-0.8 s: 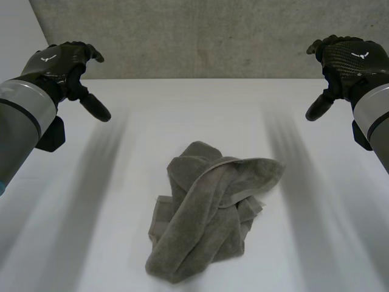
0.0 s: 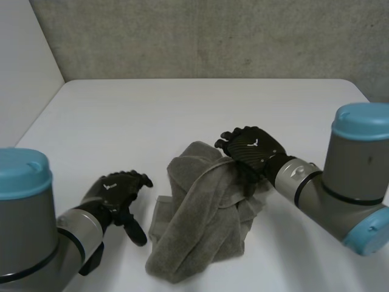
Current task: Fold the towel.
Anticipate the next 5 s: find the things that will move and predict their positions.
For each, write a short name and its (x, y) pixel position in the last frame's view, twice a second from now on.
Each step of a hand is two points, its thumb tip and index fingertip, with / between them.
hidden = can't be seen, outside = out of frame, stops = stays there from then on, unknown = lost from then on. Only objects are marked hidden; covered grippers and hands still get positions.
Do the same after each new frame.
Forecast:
gray towel: (207, 210) (207, 209) (208, 204) (200, 125) (201, 130) (202, 160) (204, 165) (205, 167) (215, 143) (211, 117) (194, 60)
left hand: (142, 242)/(150, 185) (157, 242)/(163, 213) (171, 231)/(176, 214) (139, 113)/(145, 92) (129, 122)/(134, 102) (133, 170)/(138, 142) (133, 191)/(142, 155) (126, 187)/(133, 171) (100, 129)/(106, 117) (92, 83)/(98, 71) (86, 24)/(92, 13)
right hand: (247, 193)/(216, 146) (243, 180)/(226, 153) (253, 165)/(241, 151) (273, 58)/(261, 47) (270, 96)/(256, 80) (274, 162)/(259, 143) (290, 174)/(274, 155) (290, 181)/(274, 162) (304, 135)/(291, 121) (305, 82)/(294, 66) (307, 35)/(297, 9)

